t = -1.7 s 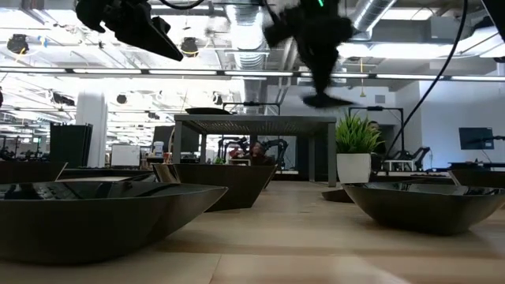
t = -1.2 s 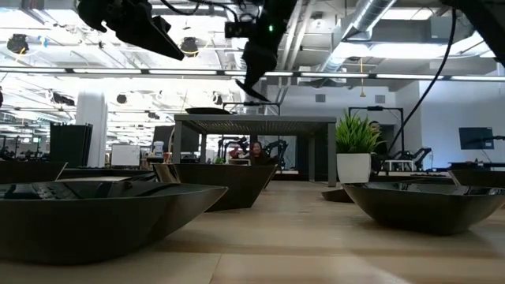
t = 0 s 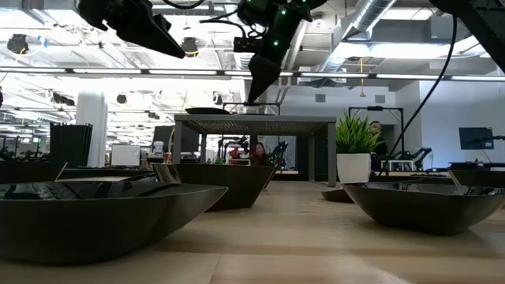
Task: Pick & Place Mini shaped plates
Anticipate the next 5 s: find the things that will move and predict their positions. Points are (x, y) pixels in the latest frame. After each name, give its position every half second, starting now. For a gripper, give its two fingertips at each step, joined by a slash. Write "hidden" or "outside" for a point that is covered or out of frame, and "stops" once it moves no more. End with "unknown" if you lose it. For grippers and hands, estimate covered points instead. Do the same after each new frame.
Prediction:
small black plate: (351, 195) (351, 195) (351, 195) (351, 195) (351, 195) (351, 195) (350, 195) (342, 193) (304, 106) (264, 82) (255, 92)
robot's left gripper: (182, 56)/(178, 55) (182, 56)/(178, 55) (182, 56)/(178, 54) (182, 57)/(178, 55) (153, 82)/(146, 76) (152, 107)/(148, 104) (154, 105)/(150, 101) (156, 103)/(152, 100) (158, 101)/(154, 97) stops
robot's right gripper: (250, 103)/(251, 102) (258, 99)/(258, 98) (306, 86)/(306, 87) (341, 54)/(341, 57) (348, 93)/(348, 99) (347, 170)/(348, 172) (350, 195)/(351, 195) (339, 199)/(339, 198) (280, 88)/(279, 88) (262, 86)/(262, 86) (250, 94)/(250, 94)

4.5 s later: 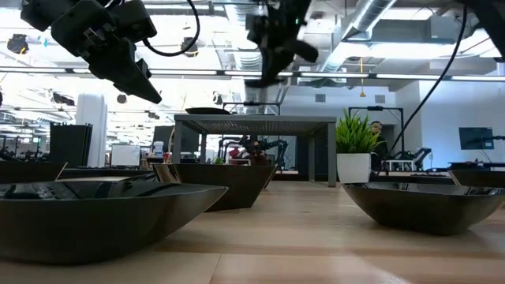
small black plate: (264, 82) (255, 92) (254, 99) hidden hidden hidden hidden hidden hidden hidden hidden
small black plate: (147, 181) (147, 181) (147, 181) (147, 181) (147, 181) (147, 181) (147, 181) (147, 178) (147, 167) (161, 159) (167, 158)
robot's left gripper: (158, 100)/(155, 97) (160, 99)/(156, 96) (160, 99)/(156, 95) (160, 99)/(156, 95) (155, 96)/(150, 90) (129, 159)/(128, 155) (135, 183)/(134, 180) (135, 180)/(135, 180) (153, 167)/(153, 167) (167, 157)/(167, 156) (171, 157)/(171, 157)
robot's right gripper: (262, 86)/(262, 86) (250, 94)/(250, 94) (251, 102)/(251, 102) (252, 103)/(251, 102) (244, 94)/(242, 93) (281, 38)/(279, 38) (282, 88)/(281, 88) (246, 114)/(243, 113) (180, 140)/(173, 134) (166, 145)/(161, 139) (171, 148)/(167, 143)

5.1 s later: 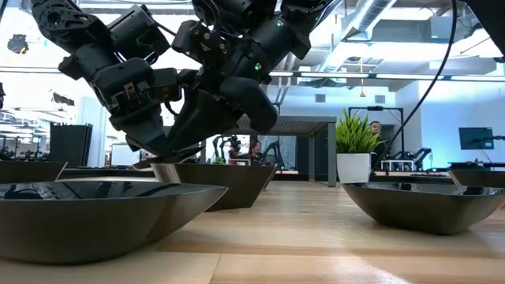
small black plate: (168, 158) (185, 148) (182, 148) (194, 155) (226, 111) (253, 81) (249, 112) (249, 110) (249, 111) (249, 111) (252, 99)
robot's left gripper: (172, 157)/(172, 157) (186, 142)/(186, 142) (183, 144)/(183, 144) (187, 143)/(186, 139) (188, 101)/(186, 95) (183, 60)/(179, 53) (180, 74)/(176, 68) stops
robot's right gripper: (173, 148)/(169, 144) (181, 156)/(177, 153) (178, 154)/(176, 152) (185, 159)/(184, 159) (224, 107)/(224, 107) (246, 77)/(246, 77) (244, 91)/(244, 91) (241, 102)/(242, 102) (241, 108)/(243, 107) (246, 117)/(246, 116) (253, 98)/(253, 98)

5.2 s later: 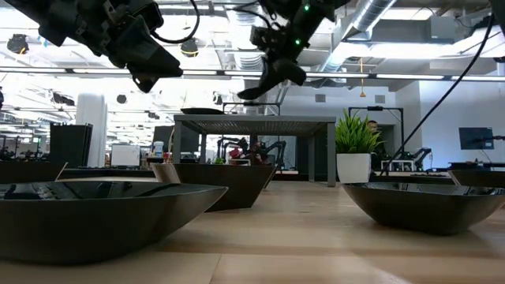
small black plate: (255, 92) (257, 96) (255, 103) (253, 110) hidden hidden hidden hidden hidden hidden hidden
robot's right gripper: (258, 94)/(258, 94) (259, 97)/(259, 97) (253, 107)/(253, 106) (256, 110)/(255, 109) (261, 111)/(260, 109) (256, 107)/(255, 105) (276, 74)/(275, 73) (366, 79)/(364, 79) (420, 92)/(419, 95) (492, 129)/(490, 136) outside

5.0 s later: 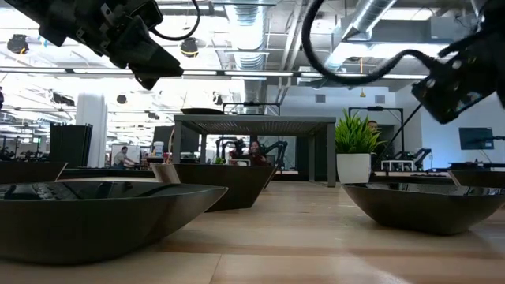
small black plate: hidden hidden hidden (493, 151) (320, 97) (260, 94) (253, 97) (253, 110) hidden hidden hidden
robot's left gripper: (181, 72)/(177, 66) (181, 71)/(178, 65) (181, 71)/(178, 66) (182, 70)/(178, 64) (182, 69)/(179, 63) (182, 69)/(179, 63) (182, 69)/(179, 63) (182, 69)/(179, 63) (182, 69)/(179, 63) (178, 61)/(173, 54) (174, 55)/(168, 47)
robot's right gripper: outside outside outside outside (284, 86)/(284, 86) (250, 95)/(250, 95) (251, 99)/(251, 99) (253, 101)/(252, 100) (248, 98)/(247, 96) (288, 33)/(286, 33) (270, 113)/(267, 110)

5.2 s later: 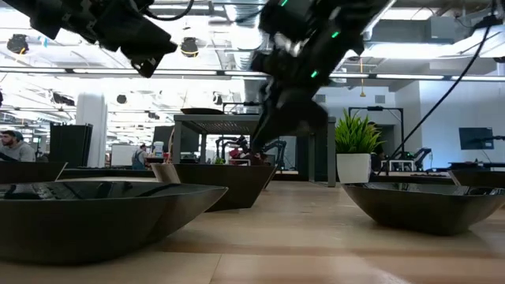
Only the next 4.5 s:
small black square bowl: (251, 177) (251, 177) (251, 177) (263, 176) (278, 137) (292, 99) (298, 90) (298, 101) (297, 111) (297, 111)
robot's left gripper: (173, 49)/(168, 41) (166, 49)/(160, 41) (148, 75)/(141, 68) (140, 83)/(133, 76) stops
robot's right gripper: (252, 145)/(250, 142) (269, 150)/(262, 146) (265, 175)/(257, 170) (263, 172)/(262, 172) (261, 113)/(261, 113) (290, 55)/(290, 55) (295, 106)/(295, 106) (300, 90)/(299, 89) (419, 100)/(418, 103) (487, 158)/(488, 159)

